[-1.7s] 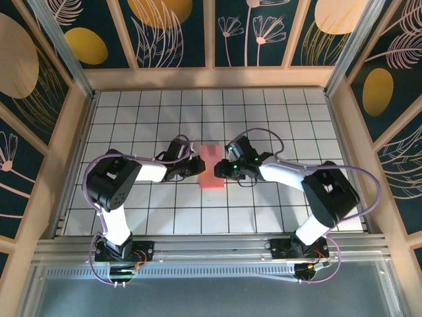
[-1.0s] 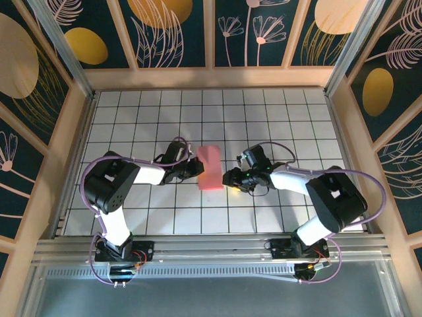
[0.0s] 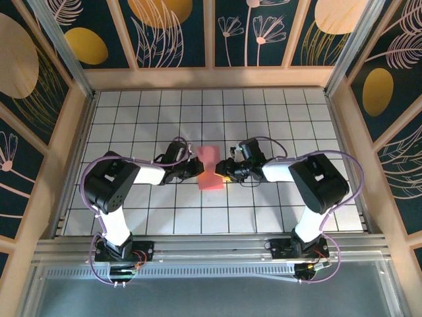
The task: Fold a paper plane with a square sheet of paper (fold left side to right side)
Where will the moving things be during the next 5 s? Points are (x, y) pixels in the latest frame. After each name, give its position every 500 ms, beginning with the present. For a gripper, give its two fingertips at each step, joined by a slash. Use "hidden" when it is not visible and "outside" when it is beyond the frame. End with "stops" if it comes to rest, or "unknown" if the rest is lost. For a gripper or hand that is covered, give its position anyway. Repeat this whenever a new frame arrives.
robot's left gripper: (203, 169)/(203, 169) (203, 169)/(203, 169) (195, 171)/(201, 169) (207, 182)/(219, 188) (218, 181)/(233, 191) (220, 182)/(224, 186) (221, 183)/(221, 183) (213, 179)/(213, 179) (210, 179)/(210, 179) (205, 177)/(205, 177) (202, 174)/(202, 174)
robot's right gripper: (215, 172)/(220, 176) (215, 162)/(219, 164) (218, 167)/(218, 167) (219, 167)/(219, 167) (219, 166)/(219, 166) (219, 166)/(219, 166) (219, 158)/(223, 160) (231, 171)/(232, 171) (221, 188)/(221, 189) stops

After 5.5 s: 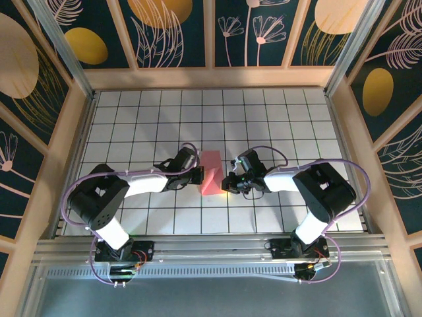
robot's left gripper: (201, 174)/(201, 174) (202, 175)/(202, 175) (202, 175)/(202, 175) (202, 175)/(202, 175) (202, 175)/(202, 175) (202, 175)/(202, 175) (202, 175)/(202, 175) (200, 172)/(203, 172) (203, 174)/(204, 174) (207, 187)/(207, 187) (207, 188)/(207, 188)
robot's right gripper: (221, 189)/(222, 189) (221, 189)/(222, 189) (221, 189)/(222, 189) (221, 184)/(221, 184) (209, 176)/(209, 177) (210, 180)/(210, 180) stops

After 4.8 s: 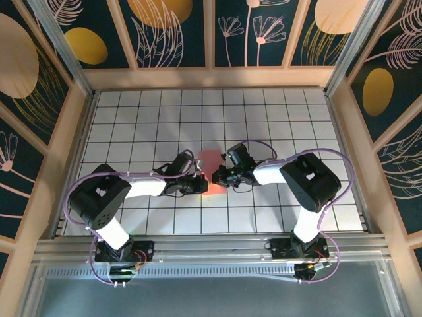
robot's right gripper: (212, 182)/(212, 182) (212, 182)/(212, 182) (211, 181)/(211, 181) (209, 182)/(209, 182) (210, 181)/(210, 181) (221, 171)/(221, 171) (233, 158)/(233, 158) (221, 168)/(221, 168) (212, 175)/(212, 175) stops

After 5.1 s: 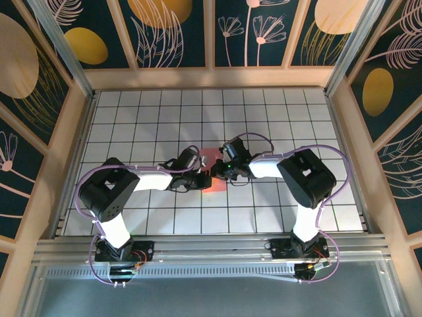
pink folded paper: (213, 170) (213, 170) (213, 170) (213, 170) (213, 170) (213, 170) (212, 170) (210, 170) (209, 170) (211, 159) (216, 139)
robot's left gripper: (210, 184)/(210, 184) (206, 189)/(206, 189) (201, 194)/(202, 194) (185, 170)/(192, 169) (188, 173)/(197, 170) (202, 174)/(206, 172) (203, 171)/(203, 171) (200, 169)/(200, 169) (200, 168)/(200, 168) (189, 165)/(197, 160) (170, 157)/(179, 152)
robot's right gripper: (212, 175)/(212, 175) (212, 175)/(212, 175) (212, 176)/(212, 176) (209, 162)/(217, 163) (233, 163)/(247, 168) (233, 165)/(246, 169) (226, 168)/(236, 171) (213, 170)/(220, 174) (208, 168)/(212, 170) (211, 163)/(211, 163) (222, 138)/(222, 138)

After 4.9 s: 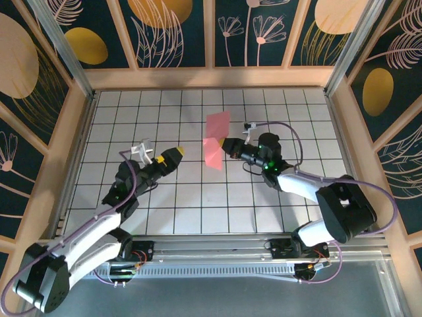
pink folded paper: (216, 140) (216, 135) (208, 137) (204, 137) (204, 139) (204, 131) (197, 141) (193, 162) (197, 168) (200, 172) (200, 172)
robot's left gripper: (171, 155)/(182, 149) (176, 158)/(179, 155) (187, 157)/(189, 153) (197, 154)/(197, 151) (196, 153)/(196, 153) (198, 144)/(198, 144) (198, 152)/(198, 152) (194, 172)/(194, 172) (206, 179)/(207, 180) (211, 177)/(223, 180) (188, 165)/(202, 163)
robot's right gripper: (220, 142)/(220, 142) (219, 137)/(219, 137) (212, 138)/(212, 138) (208, 139)/(208, 139) (208, 140)/(209, 140) (231, 139)/(244, 141) (258, 143)/(279, 149) (263, 148)/(285, 154) (262, 148)/(283, 154) (259, 151)/(280, 157) (240, 162)/(251, 165)

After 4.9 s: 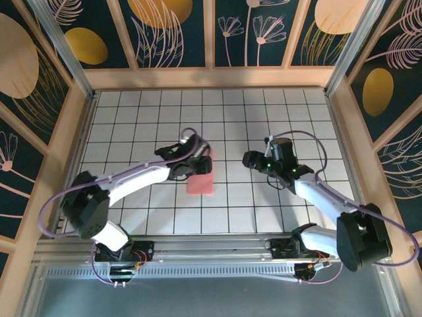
robot's left gripper: (193, 166)/(207, 166) (165, 168)/(178, 160) (165, 170)/(176, 160) (171, 176)/(181, 168) (182, 176)/(189, 171) (187, 175)/(194, 171) (191, 175)/(197, 172) (194, 175)/(196, 174) stops
robot's right gripper: (245, 158)/(258, 162) (213, 168)/(216, 169) (209, 170)/(209, 170) (211, 172)/(211, 172) (211, 172)/(211, 172) (211, 172)/(211, 172) (211, 172)/(211, 172) (211, 172)/(211, 172) (212, 163)/(221, 163) (200, 195)/(214, 184) (196, 199)/(208, 183)

